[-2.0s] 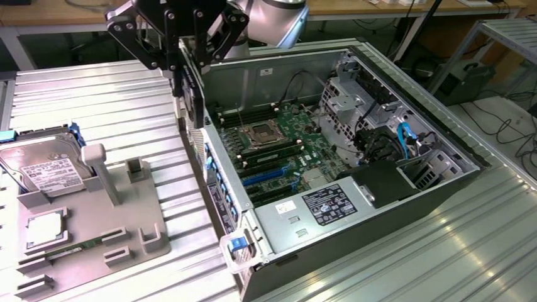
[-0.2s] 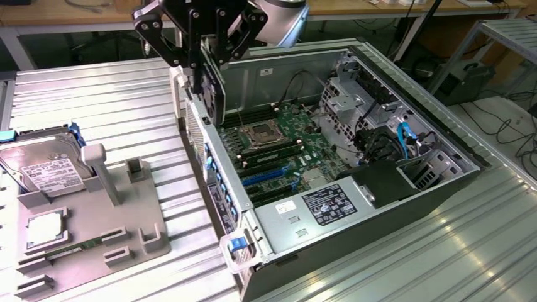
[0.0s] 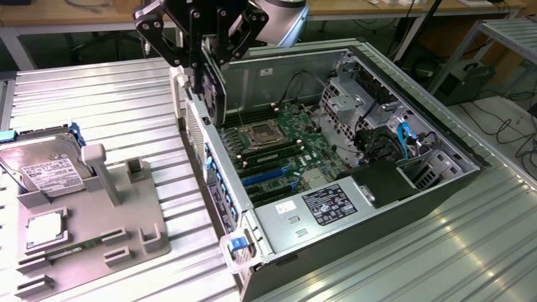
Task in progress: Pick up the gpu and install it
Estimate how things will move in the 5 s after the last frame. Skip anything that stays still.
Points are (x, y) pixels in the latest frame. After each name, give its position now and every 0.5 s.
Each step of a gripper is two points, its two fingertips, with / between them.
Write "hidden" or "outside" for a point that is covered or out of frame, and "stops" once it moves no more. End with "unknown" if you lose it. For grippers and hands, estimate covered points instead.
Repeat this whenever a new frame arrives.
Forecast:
green graphics card with black fan: (211, 82) (216, 81) (219, 81) (223, 80) (227, 80) (230, 80) (234, 79) (237, 79) (241, 78) (245, 78) (249, 77)
gripper: (213, 87)/(199, 89) (218, 86)/(204, 88) (221, 86)/(207, 88) (224, 85)/(210, 87) (227, 85)/(214, 87) (230, 84)/(217, 86) (233, 84)/(220, 86) (237, 83)/(224, 85) (240, 83)/(227, 85) (244, 82)/(231, 84) (248, 81)/(235, 84)

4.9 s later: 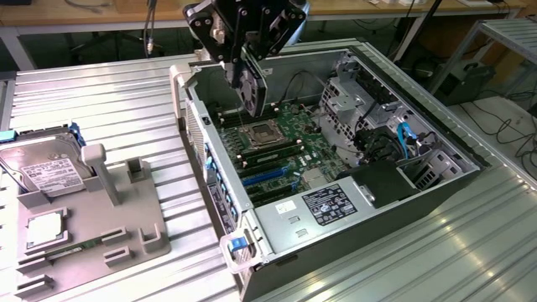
green graphics card with black fan: (248, 77) (253, 77) (259, 76) (265, 74) (270, 74) (277, 73) (283, 72) (289, 71) (298, 70) (304, 68) (308, 68)
gripper: (247, 82)/(234, 84) (252, 81)/(240, 83) (257, 80)/(244, 82) (263, 79)/(251, 82) (269, 78)/(257, 80) (276, 77)/(264, 79) (282, 77)/(271, 79) (288, 76)/(277, 78) (297, 75)/(286, 77) (303, 74)/(292, 76) (309, 73)/(299, 75)

